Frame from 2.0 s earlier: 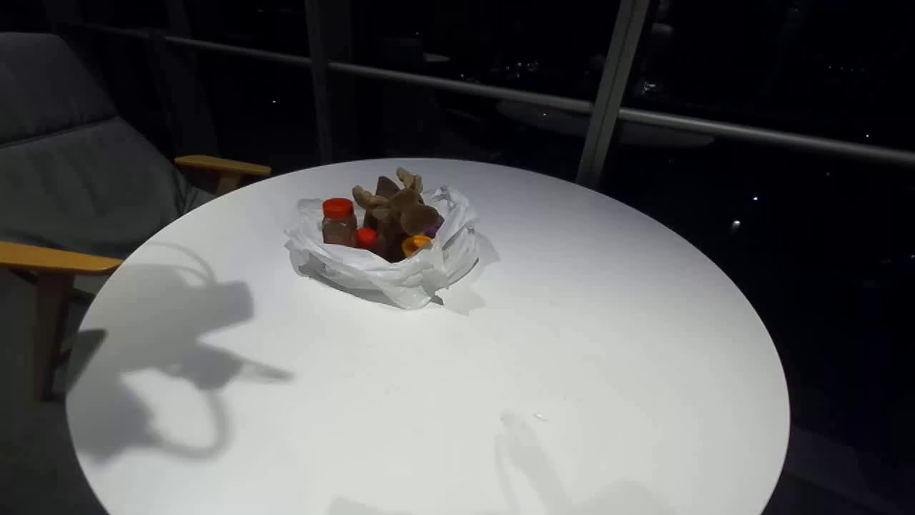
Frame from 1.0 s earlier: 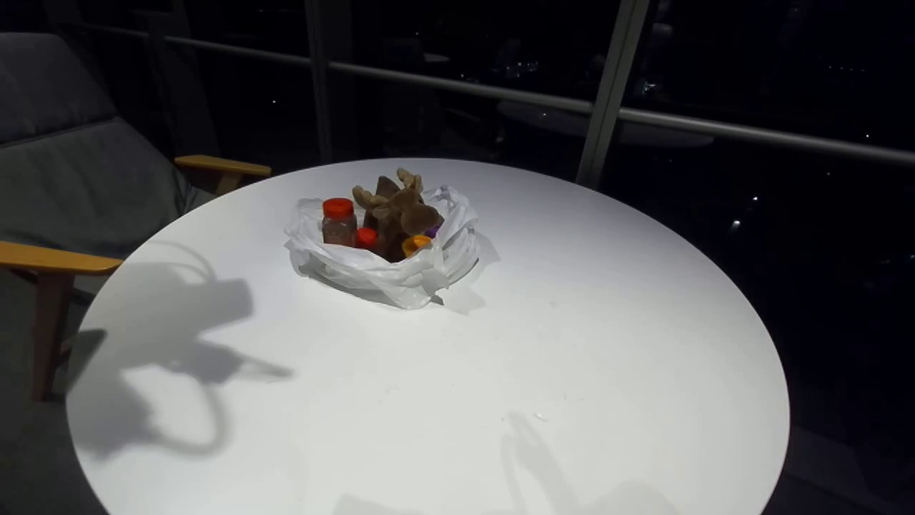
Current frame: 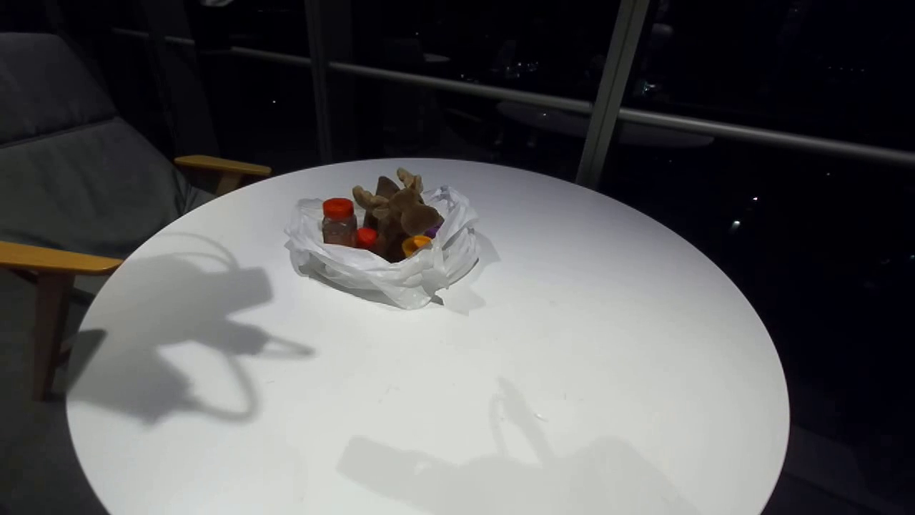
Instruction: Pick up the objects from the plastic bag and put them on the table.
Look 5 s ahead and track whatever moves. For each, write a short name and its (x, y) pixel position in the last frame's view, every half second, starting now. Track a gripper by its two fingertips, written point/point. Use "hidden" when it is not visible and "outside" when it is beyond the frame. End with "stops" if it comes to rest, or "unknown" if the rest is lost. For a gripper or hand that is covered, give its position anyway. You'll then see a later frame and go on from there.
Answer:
brown plush moose: (397, 222) (397, 222) (398, 222) (400, 223) (401, 224) (403, 225) (399, 212) (438, 127) (437, 172) (480, 218) (534, 218)
gripper: (219, 49)/(106, 40) (328, 120)/(252, 120) (387, 165)/(328, 169) (436, 177)/(383, 184) (445, 188)/(399, 197) (433, 198)/(417, 201) (427, 166)/(423, 167) (454, 58)/(450, 58) (462, 122)/(458, 121) (504, 158)/(502, 156) (571, 167)/(569, 164)

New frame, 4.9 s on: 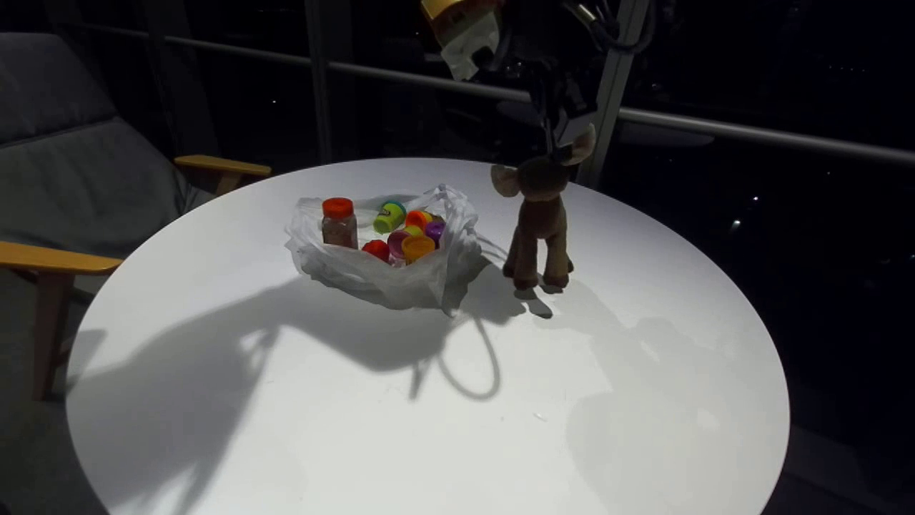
brown plush moose: (540, 210) (518, 239) (513, 253) (518, 259) (522, 265) (537, 282) (566, 361) (570, 372) stops
gripper: (563, 161)/(561, 159) (547, 191)/(545, 188) (548, 207)/(547, 204) (555, 226)/(553, 223) (556, 222)/(553, 219) (567, 201)/(548, 180) (505, 123)/(472, 93) (351, 135)/(318, 106) (336, 183)/(295, 163) (333, 194)/(287, 181) (362, 207)/(313, 204)

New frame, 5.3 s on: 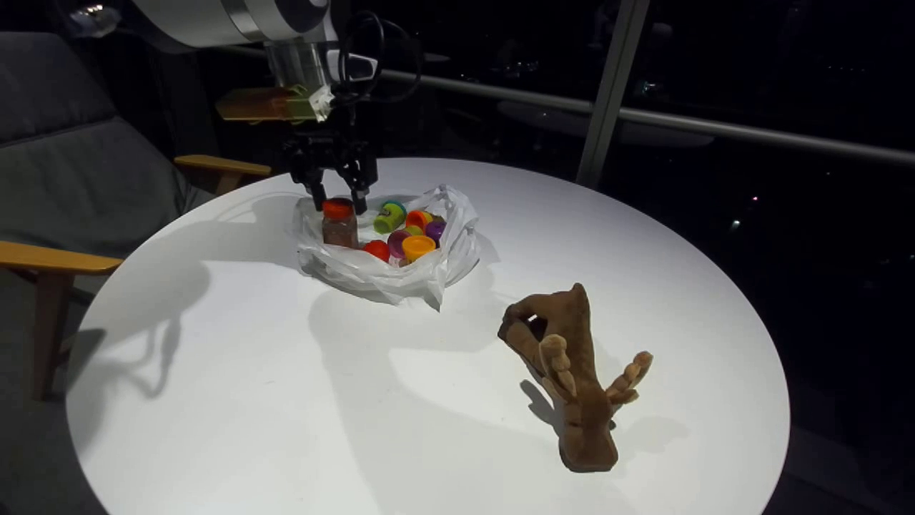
spice jar with red lid: (339, 230) (347, 224) (360, 218) (400, 278) (434, 343) (439, 351) (443, 360) stops
gripper: (362, 212)/(325, 210) (361, 211)/(337, 208) (374, 181)/(349, 175) (416, 258)/(391, 242) (467, 348)/(443, 321) (468, 320)/(431, 280) (397, 198)/(366, 166) (373, 216)/(348, 188) (398, 235)/(375, 210) (416, 248)/(395, 224) (422, 260)/(404, 234)

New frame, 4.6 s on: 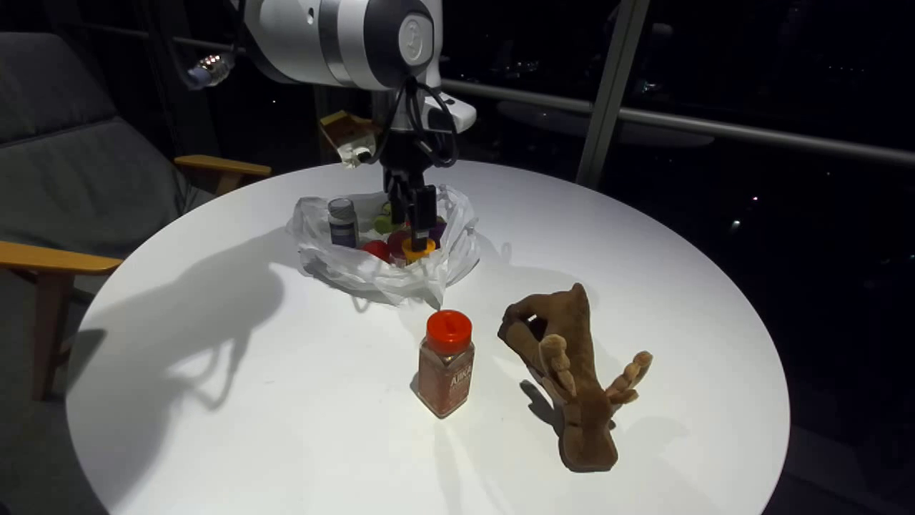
yellow tub with orange lid: (417, 253) (418, 253) (418, 248) (412, 245) (408, 241) (388, 268) (355, 311) (340, 321) stops
gripper: (420, 251)/(399, 226) (422, 260)/(405, 235) (420, 249)/(412, 235) (423, 251)/(415, 237) (399, 232)/(392, 214) (405, 268)/(395, 240) (347, 320)/(334, 290) (345, 324)/(326, 287) (354, 256)/(319, 211) (349, 198)/(297, 181) (382, 219)/(333, 214)

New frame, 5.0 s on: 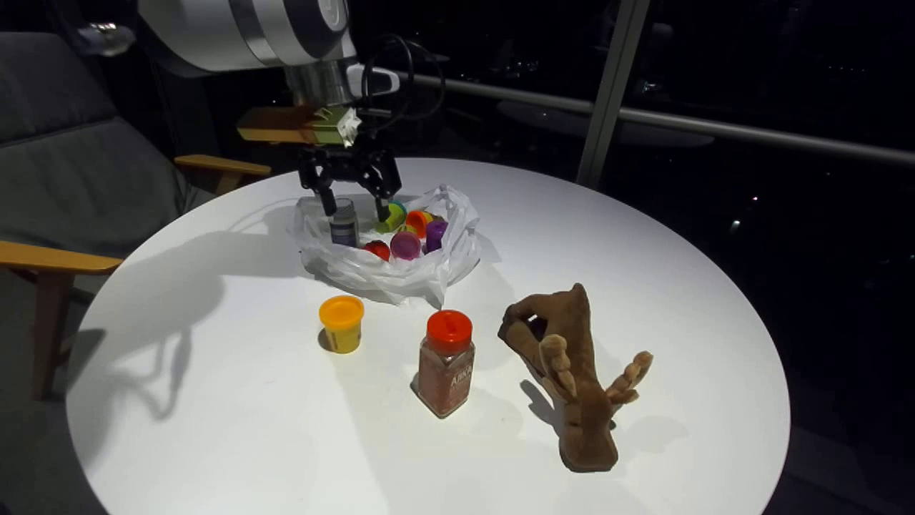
small bottle with blue label: (343, 225) (346, 225) (347, 224) (347, 223) (347, 223) (347, 223) (347, 223) (347, 223) (347, 223) (351, 223) (356, 209)
gripper: (382, 219)/(333, 214) (409, 238)/(361, 235) (410, 240)/(361, 237) (412, 227)/(365, 218) (382, 168)/(333, 160) (340, 192)/(290, 183) (343, 208)/(296, 201) (368, 205)/(323, 199) (369, 207)/(325, 199) (367, 216)/(338, 210) (371, 212)/(348, 208)

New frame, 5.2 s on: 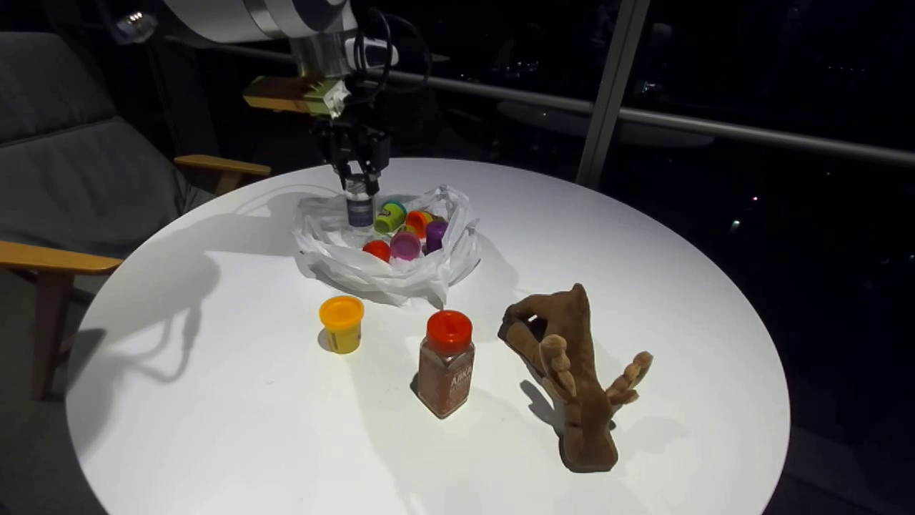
small bottle with blue label: (359, 202) (313, 207) (243, 253) (210, 260) (213, 255) (221, 256) stops
gripper: (373, 194)/(351, 190) (345, 175)/(320, 170) (260, 245)/(232, 239) (218, 244)/(191, 237) (227, 242)/(201, 237) (251, 229)/(213, 222) (316, 168)/(274, 157) (369, 215)/(333, 199) (379, 250)/(346, 234) (396, 260)/(364, 246) (396, 264)/(378, 256)

